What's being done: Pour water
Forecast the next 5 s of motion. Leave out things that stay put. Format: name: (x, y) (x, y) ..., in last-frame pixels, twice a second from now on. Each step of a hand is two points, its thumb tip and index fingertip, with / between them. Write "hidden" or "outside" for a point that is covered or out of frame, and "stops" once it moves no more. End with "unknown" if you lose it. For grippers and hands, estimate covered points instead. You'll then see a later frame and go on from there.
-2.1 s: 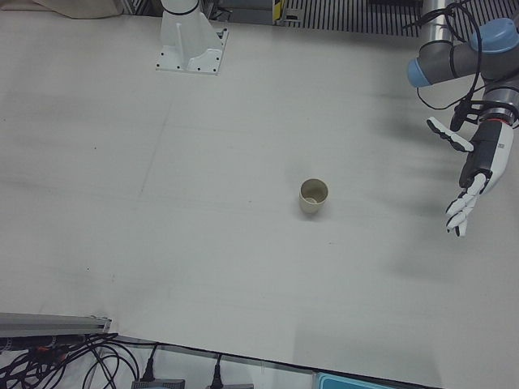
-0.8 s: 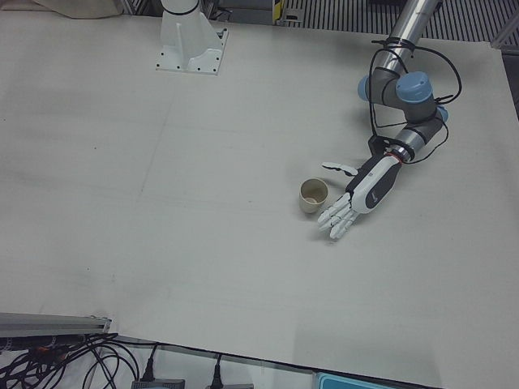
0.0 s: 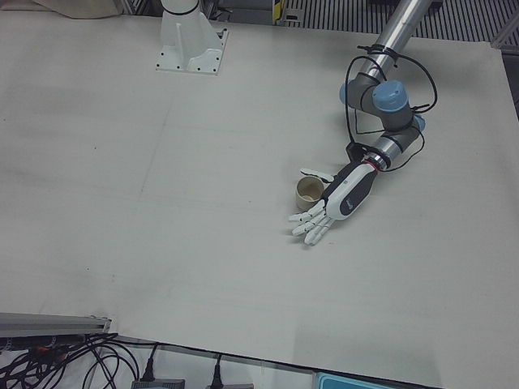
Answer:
beige cup: (309, 193) (300, 187) (299, 180) (302, 171) (308, 165) (315, 160) (327, 156) (345, 153) (363, 150) (368, 149) (373, 148)
right robot hand: (301, 170)/(289, 219) (293, 163)/(287, 202) (292, 160)/(286, 191) (294, 160)/(286, 183) (297, 159)/(290, 177) (299, 158)/(298, 171) (307, 156)/(310, 167) (324, 153)/(329, 163) (340, 151)/(348, 159) (345, 150)/(353, 158) (350, 149)/(358, 157)

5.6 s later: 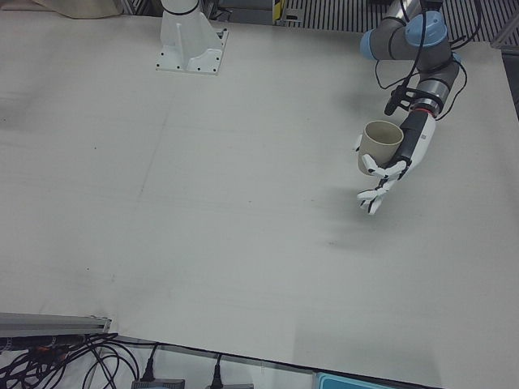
beige cup: (379, 148) (388, 146) (396, 145) (396, 144) (313, 145) (196, 144) (136, 123) (126, 118) (121, 115) (142, 121) (182, 132)
cream plastic pitcher: hidden hidden hidden hidden hidden hidden hidden (51, 82) (26, 79) hidden hidden
right robot hand: (355, 148)/(364, 156) (364, 147)/(374, 154) (371, 146)/(382, 153) (371, 145)/(382, 151) (298, 139)/(298, 153) (195, 130)/(180, 153) (136, 110)/(121, 132) (127, 105)/(110, 127) (122, 102)/(104, 124) (142, 108)/(124, 129) (180, 119)/(162, 140)
left robot hand: outside outside outside outside outside outside outside (40, 68)/(53, 85) (16, 66)/(25, 83) outside outside

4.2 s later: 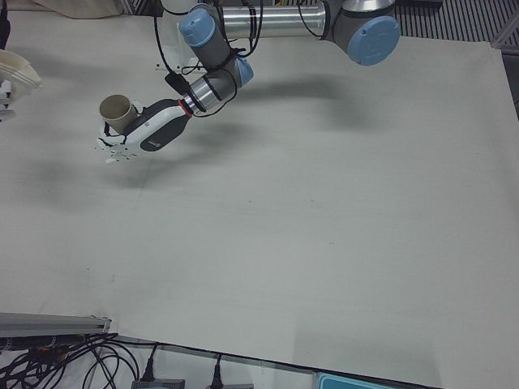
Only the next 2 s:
beige cup: (119, 114) (159, 126) (228, 142) (323, 163) (350, 170)
right robot hand: (121, 101)/(103, 122) (159, 113)/(141, 134) (225, 130)/(209, 151) (319, 152)/(305, 173) (347, 160)/(335, 179)

